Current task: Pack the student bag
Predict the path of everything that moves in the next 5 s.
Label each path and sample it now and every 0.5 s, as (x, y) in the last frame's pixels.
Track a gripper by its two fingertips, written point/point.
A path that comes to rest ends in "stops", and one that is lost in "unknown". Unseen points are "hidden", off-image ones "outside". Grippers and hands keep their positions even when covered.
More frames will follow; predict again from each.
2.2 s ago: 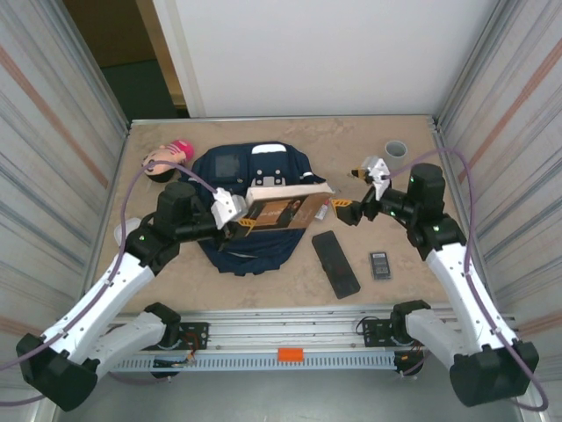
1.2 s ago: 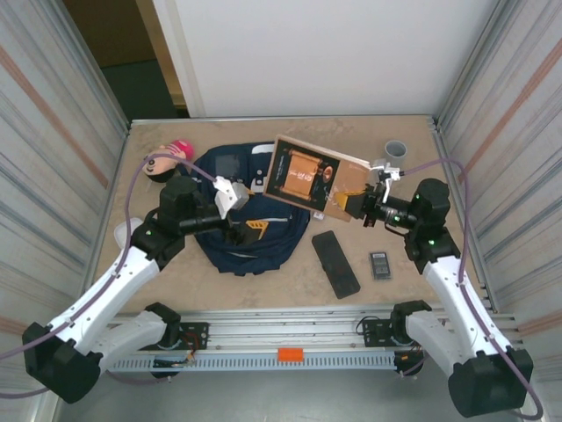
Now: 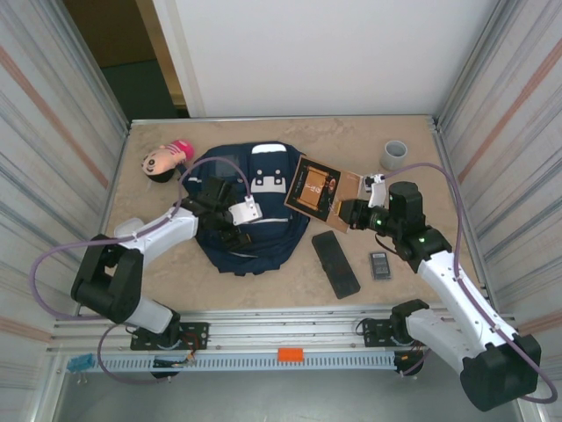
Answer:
orange and black book: (323, 193) (337, 192) (326, 211) (314, 231) (291, 217) (271, 202) (263, 188) (263, 183) (264, 187) hidden hidden
navy blue backpack: (249, 206) (250, 200) (253, 200) (256, 201) (256, 201) (255, 200) (255, 200) (255, 200) (255, 200) (260, 205) (263, 207)
robot's left gripper: (239, 211)/(248, 237) (248, 211)/(248, 211) (250, 182)/(251, 182) (251, 178)/(251, 178) (250, 174)/(251, 175) (250, 174)/(251, 174) (253, 171)/(253, 171) (250, 170)/(251, 170) (251, 173)/(251, 173) (252, 187)/(252, 187) (264, 212)/(264, 212)
robot's right gripper: (337, 206)/(340, 206) (350, 205)/(352, 206) (365, 216)/(366, 219) (327, 240)/(329, 242) (292, 231)/(293, 233) (269, 213)/(271, 215) (253, 194)/(255, 197) (256, 190)/(260, 198) (265, 203)/(274, 221) (283, 212)/(297, 228) (304, 218)/(323, 228)

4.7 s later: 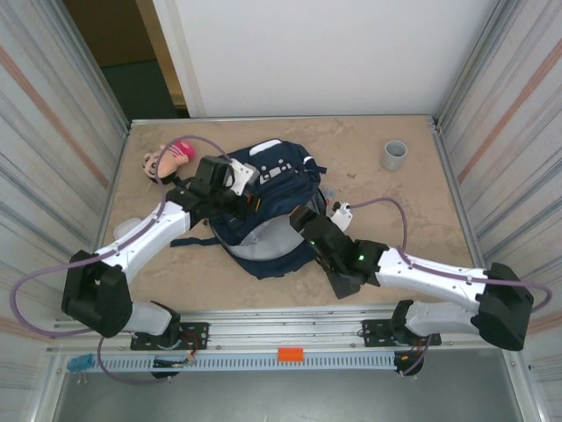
navy blue backpack: (263, 207) (263, 207) (263, 207) (263, 207) (264, 202) (268, 193) (269, 191) (269, 191) (268, 191) (265, 194) (265, 199)
robot's left gripper: (258, 201)/(258, 201) (273, 227)/(274, 228) (250, 206)/(267, 213) (210, 204)/(227, 203) (207, 214)/(223, 210) (209, 215)/(225, 216) (223, 223)/(239, 228) (233, 218)/(238, 220) (238, 222)/(239, 222) (255, 230)/(256, 231) (253, 241)/(253, 242)
robot's right gripper: (298, 213)/(314, 228) (306, 217)/(327, 222) (275, 245)/(293, 224) (264, 276)/(267, 248) (269, 252)/(269, 252) (290, 221)/(290, 221) (299, 216)/(299, 215) (299, 212)/(299, 212) (297, 210)/(297, 210) (287, 220)/(287, 219) (275, 228)/(291, 214)

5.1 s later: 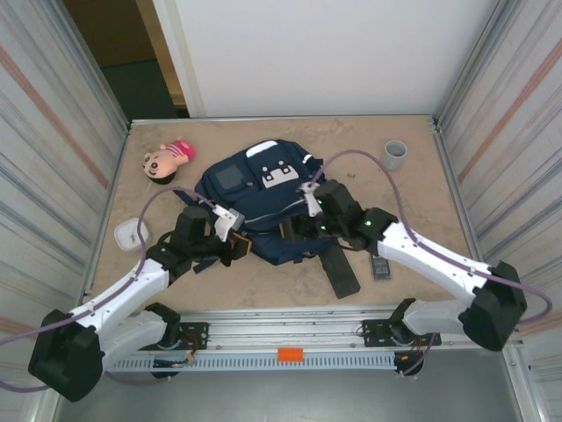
robot's left gripper: (251, 243)/(252, 244) (251, 256)/(252, 256) (273, 269)/(276, 273) (262, 245)/(270, 264) (244, 241)/(246, 267) (249, 249)/(249, 260) (253, 249)/(253, 250) (254, 248)/(254, 248) (253, 244)/(253, 244) (251, 242)/(252, 242) (246, 236)/(248, 243)
robot's right gripper: (284, 228)/(303, 221) (306, 243)/(316, 249) (302, 246)/(305, 248) (309, 235)/(318, 237) (302, 244)/(316, 242) (290, 233)/(303, 232) (275, 241)/(291, 239) (256, 235)/(272, 233) (265, 234)/(271, 233) (283, 232)/(286, 232) (318, 227)/(318, 227)

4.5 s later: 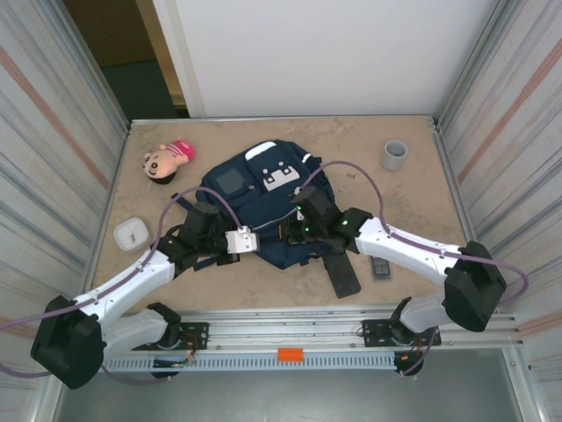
navy blue backpack: (267, 203) (264, 206) (262, 209) (257, 210) (255, 215) stops
robot's left gripper: (251, 242)/(251, 242) (246, 235)/(247, 243) (274, 239)/(276, 258) (267, 243)/(267, 244) (268, 239)/(272, 262) (275, 240)/(275, 242) (267, 239)/(267, 241) stops
robot's right gripper: (284, 232)/(287, 232) (318, 227)/(318, 227) (293, 237)/(293, 237) (309, 227)/(309, 228) (297, 237)/(297, 237) (298, 227)/(299, 227) (295, 230)/(297, 230) (296, 239)/(303, 238) (291, 240)/(298, 238) (295, 241)/(302, 238) (292, 241)/(296, 238)

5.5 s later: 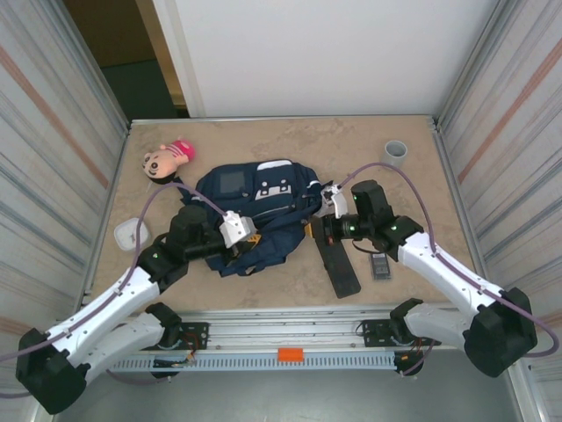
navy blue backpack: (254, 216) (251, 226) (248, 226) (247, 228) (247, 231) (247, 233) (247, 231) (247, 230) (247, 230) (247, 229) (247, 225)
flat black pencil case: (335, 265) (335, 265) (335, 265) (335, 265) (335, 265) (335, 263) (331, 255) stops
robot's left gripper: (259, 234)/(259, 236) (253, 219)/(261, 241) (274, 235)/(276, 241) (260, 230)/(260, 232) (253, 215)/(263, 238) (216, 213)/(237, 215) (225, 241)/(244, 239) (239, 213)/(253, 235) (248, 236)/(249, 265) (257, 247)/(256, 273) (259, 242)/(259, 243)
robot's right gripper: (308, 229)/(308, 229) (301, 241)/(301, 241) (293, 240)/(293, 240) (311, 219)/(311, 219) (315, 209)/(329, 212) (304, 229)/(319, 235) (294, 210)/(306, 217) (289, 211)/(305, 214) (296, 247)/(312, 251) (295, 242)/(310, 247) (294, 242)/(310, 243)

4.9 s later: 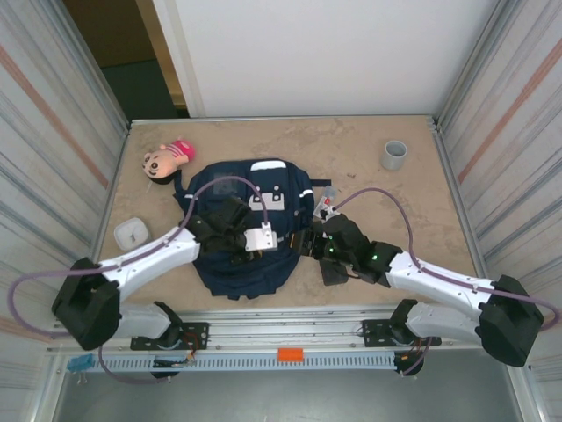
robot's left gripper: (261, 250)/(261, 251) (254, 227)/(254, 228) (259, 230)/(259, 231) (257, 222)/(258, 223) (258, 221)/(259, 222) (258, 222)/(258, 223) (256, 226)/(257, 228) (248, 222)/(250, 233) (254, 221)/(262, 254) (268, 237)/(274, 265) (250, 244)/(251, 246)
robot's right gripper: (294, 241)/(310, 244) (285, 235)/(303, 225) (285, 221)/(298, 201) (275, 221)/(281, 196) (275, 217)/(280, 192) (281, 207)/(289, 182) (275, 220)/(279, 193) (267, 216)/(267, 216) (264, 213)/(264, 212) (295, 221)/(301, 213) (305, 228)/(318, 214)

